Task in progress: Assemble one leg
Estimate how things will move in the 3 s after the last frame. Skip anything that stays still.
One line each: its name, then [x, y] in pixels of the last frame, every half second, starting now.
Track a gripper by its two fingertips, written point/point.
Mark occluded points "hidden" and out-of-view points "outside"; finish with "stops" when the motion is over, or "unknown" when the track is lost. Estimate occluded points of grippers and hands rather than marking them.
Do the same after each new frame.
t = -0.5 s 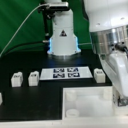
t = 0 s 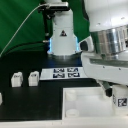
robot gripper: [109, 93]/[127, 99] [104, 95]/[127, 96] [106, 95]/[127, 95] [114, 93]/[123, 98] [119, 93]/[118, 101] [120, 90]/[116, 99] [121, 84]/[117, 97]

